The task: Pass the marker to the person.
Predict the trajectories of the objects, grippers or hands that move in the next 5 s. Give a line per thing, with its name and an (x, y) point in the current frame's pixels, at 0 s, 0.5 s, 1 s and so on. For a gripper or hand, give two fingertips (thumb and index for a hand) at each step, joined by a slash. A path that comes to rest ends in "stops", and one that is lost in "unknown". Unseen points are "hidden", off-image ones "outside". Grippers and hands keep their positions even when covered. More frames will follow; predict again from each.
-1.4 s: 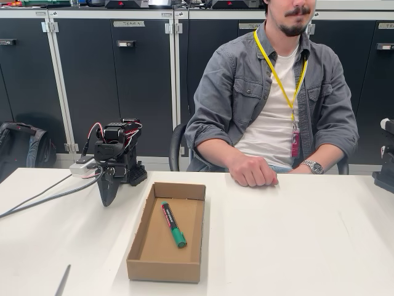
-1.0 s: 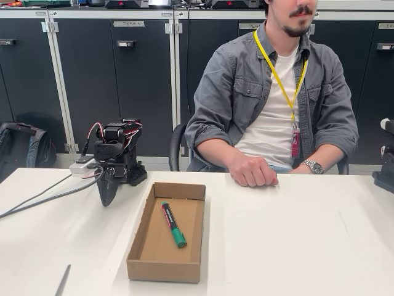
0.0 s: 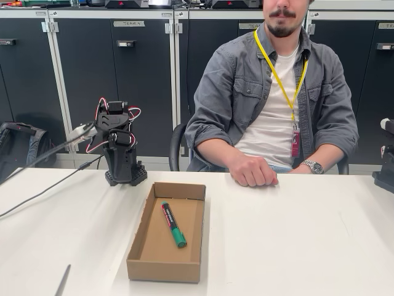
green marker: (174, 224) (174, 224) (174, 224) (174, 224) (174, 224) (174, 224) (174, 224) (174, 224) (174, 224) (173, 225) (164, 226)
person's hand: (275, 177)/(275, 184) (277, 131)/(285, 140) (280, 86)/(296, 97) (218, 99)/(242, 112) (165, 114)/(174, 137) (165, 115)/(174, 138) (164, 116)/(174, 140) (163, 116)/(173, 141) (161, 117)/(171, 141) (159, 117)/(167, 140) (157, 117)/(165, 140)
gripper: (115, 180)/(115, 180) (118, 155)/(118, 155) (136, 146)/(136, 146) (164, 176)/(164, 176) (185, 199)/(185, 199) (184, 198)/(184, 198) (178, 202)/(178, 202) (174, 210)/(187, 208) (167, 217)/(184, 215) (159, 224)/(178, 224) (154, 227)/(169, 227)

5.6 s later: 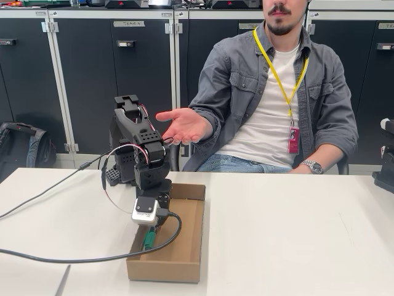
green marker: (153, 228) (155, 229) (164, 215) (167, 189) (185, 152) (219, 117) (247, 105) (245, 103) (228, 93) (221, 100) (215, 106)
person's hand: (156, 117)/(164, 140) (156, 116)/(164, 140) (157, 116)/(165, 140) (157, 117)/(165, 141) (156, 117)/(164, 141) (156, 118)/(165, 141) (158, 120)/(168, 143) (162, 121)/(172, 144) (169, 122)/(180, 145) (172, 123)/(187, 145) (172, 123)/(189, 143)
gripper: (155, 227)/(160, 227) (158, 228)/(164, 228) (168, 214)/(174, 214) (172, 189)/(178, 188) (188, 159)/(193, 156) (232, 120)/(235, 114) (255, 102)/(257, 96) (248, 97)/(251, 93) (227, 92)/(230, 89) (218, 102)/(220, 98) (211, 110)/(213, 107)

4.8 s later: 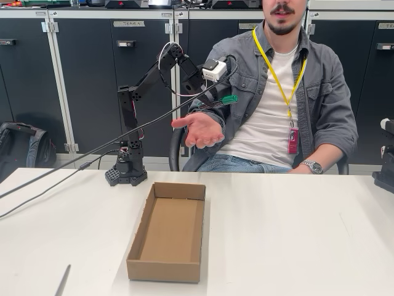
green marker: (219, 102) (211, 112) (205, 121) (205, 121) (205, 125) (205, 125) (206, 125) (206, 130) (227, 152) (254, 176) (260, 181)
person's hand: (172, 124)/(188, 145) (172, 123)/(189, 141) (171, 123)/(187, 137) (171, 121)/(187, 137) (171, 121)/(186, 137) (171, 119)/(186, 138) (193, 112)/(187, 139) (193, 118)/(188, 141) (228, 149)/(217, 158) (259, 173)/(250, 185) (265, 178)/(256, 190)
gripper: (215, 105)/(218, 102) (207, 115)/(209, 112) (203, 123)/(205, 120) (203, 123)/(206, 120) (203, 124)/(213, 113) (203, 125)/(214, 114) (204, 122)/(215, 112) stops

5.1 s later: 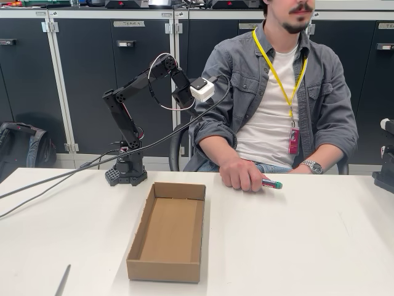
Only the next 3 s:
gripper: (205, 120)/(215, 110) (203, 121)/(214, 111) (202, 122)/(214, 111) (202, 122)/(213, 112) (202, 123)/(213, 112) (200, 124)/(212, 114) (195, 129)/(208, 119)

